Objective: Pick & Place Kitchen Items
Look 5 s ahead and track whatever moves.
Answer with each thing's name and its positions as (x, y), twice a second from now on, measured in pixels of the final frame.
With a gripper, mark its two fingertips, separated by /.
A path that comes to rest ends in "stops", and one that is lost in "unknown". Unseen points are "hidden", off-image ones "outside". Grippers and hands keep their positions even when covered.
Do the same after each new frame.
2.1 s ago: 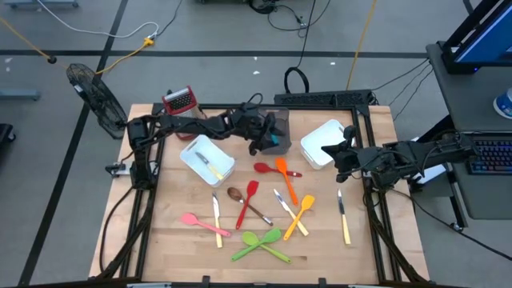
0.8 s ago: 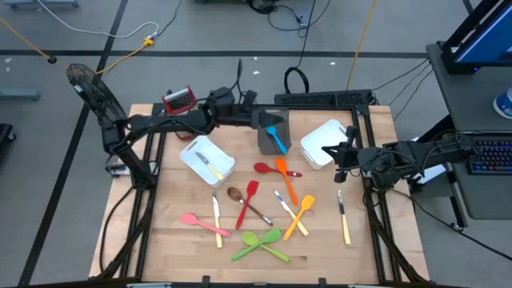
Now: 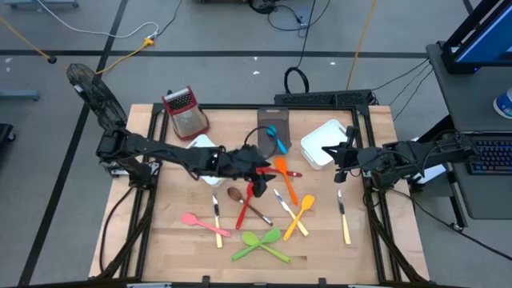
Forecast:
robot's left gripper: (271, 164)/(275, 174) (267, 176)/(271, 186) (250, 186)/(257, 194) (248, 195)/(256, 204) (247, 194)/(255, 202) (244, 209)/(252, 216) (238, 209)/(248, 215) (238, 210)/(248, 216) (239, 212)/(248, 218) (239, 215)/(248, 220) (241, 216)/(242, 217)

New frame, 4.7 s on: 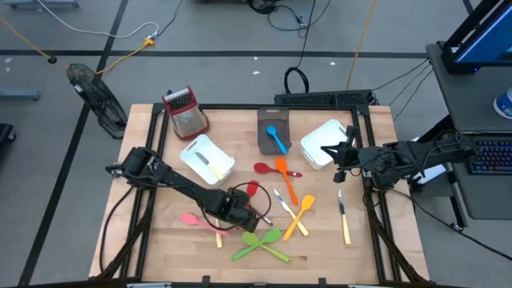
red spatula: (247, 203) (249, 202) (255, 190) (269, 155) (273, 134) (271, 134) (269, 134) (266, 133) (264, 132) (270, 137) (271, 138)
robot's left gripper: (240, 215)/(246, 219) (241, 214)/(243, 215) (251, 209)/(253, 210) (273, 173)/(274, 173) (274, 144)/(276, 143) (271, 143)/(273, 142) (278, 147)/(280, 146) (274, 144)/(275, 142) (271, 142)/(274, 138) (274, 143)/(280, 136) (288, 144)/(292, 137)

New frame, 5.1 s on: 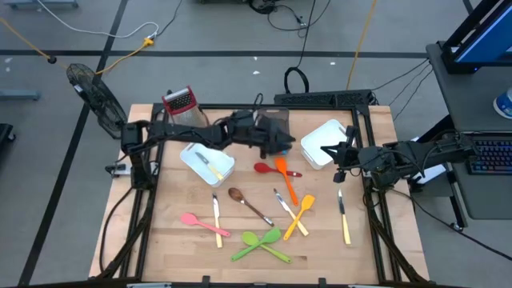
robot's left gripper: (292, 148)/(295, 141) (295, 183)/(298, 185) (290, 207)/(292, 214) (269, 220)/(273, 228) (258, 226)/(262, 235) (253, 230)/(257, 240) (248, 231)/(253, 240) (248, 231)/(253, 240) (248, 230)/(254, 239) (248, 230)/(254, 240) (255, 232)/(260, 241)
robot's right gripper: (321, 148)/(321, 148) (321, 148)/(321, 148) (321, 148)/(321, 147) (320, 146)/(320, 146) (319, 146)/(319, 145) (319, 146)/(319, 145) (319, 145)/(319, 145) (317, 139)/(317, 139) (317, 139)/(317, 139) (317, 137)/(317, 137) (318, 135)/(318, 135)

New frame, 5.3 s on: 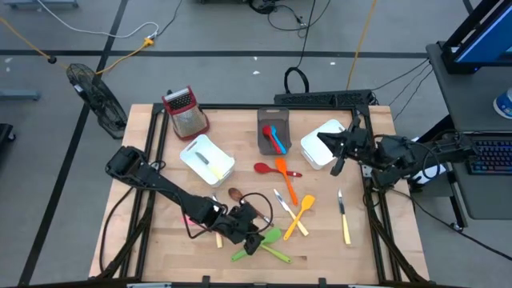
green silicone spoon: (258, 243) (258, 243) (258, 243) (258, 243) (258, 243) (258, 244) (258, 245) (257, 244) (255, 242) (257, 234) (265, 214)
robot's left gripper: (259, 229)/(265, 238) (262, 233)/(268, 243) (262, 231)/(269, 240) (260, 234)/(267, 244) (258, 232)/(264, 243) (258, 230)/(264, 241) (259, 233)/(265, 244) (261, 231)/(266, 238) (263, 234)/(264, 235) (263, 238)/(263, 238) (273, 214)/(273, 214)

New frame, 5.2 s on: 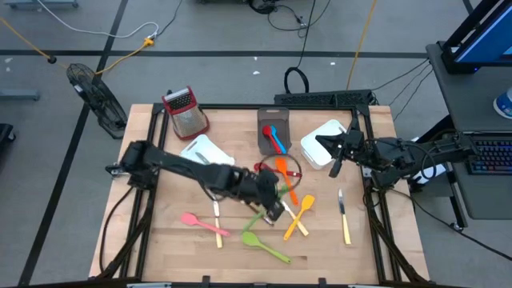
green silicone spoon: (268, 206) (282, 179) (292, 149) (289, 128) (289, 121) (296, 128) (300, 132) (300, 134) (299, 135) (294, 131) (291, 122)
robot's left gripper: (279, 197)/(279, 197) (297, 169)/(298, 169) (300, 135)/(300, 135) (291, 108)/(291, 108) (294, 106)/(295, 106) (306, 113)/(306, 113) (307, 117)/(307, 117) (306, 120)/(306, 120) (304, 125)/(306, 127) (294, 135)/(297, 140) (281, 125)/(285, 130)
robot's right gripper: (316, 137)/(316, 137) (309, 160)/(309, 159) (308, 172)/(308, 172) (307, 168)/(307, 168) (304, 158)/(304, 157) (301, 158)/(301, 148) (294, 161)/(293, 150) (289, 158)/(289, 153) (288, 156)/(288, 155) (288, 155)/(288, 154) (289, 148)/(289, 148)

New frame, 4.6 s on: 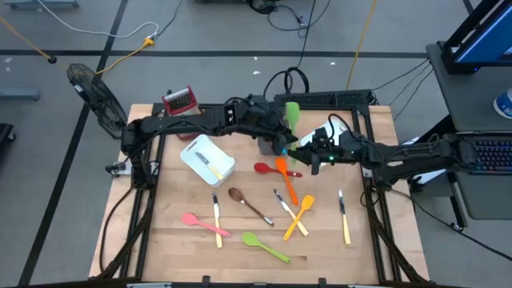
green silicone spoon: (293, 130) (291, 120) (284, 118) (282, 129) (280, 130) (282, 130) (281, 135) (280, 137) stops
robot's left gripper: (291, 133)/(294, 138) (277, 123)/(281, 128) (262, 117)/(266, 123) (264, 116)/(266, 123) (270, 123)/(271, 130) (270, 127)/(270, 134) (271, 127)/(271, 134) (271, 129)/(271, 135) (270, 136)/(270, 142) (269, 157)/(268, 163) (273, 163)/(274, 169)
robot's right gripper: (288, 154)/(288, 153) (289, 146)/(290, 145) (284, 134)/(284, 134) (281, 144)/(281, 145) (278, 139)/(279, 141) (277, 133)/(278, 138) (274, 132)/(275, 139) (271, 142)/(272, 149) (272, 148)/(272, 153) (288, 169)/(288, 169) (300, 184)/(300, 184)

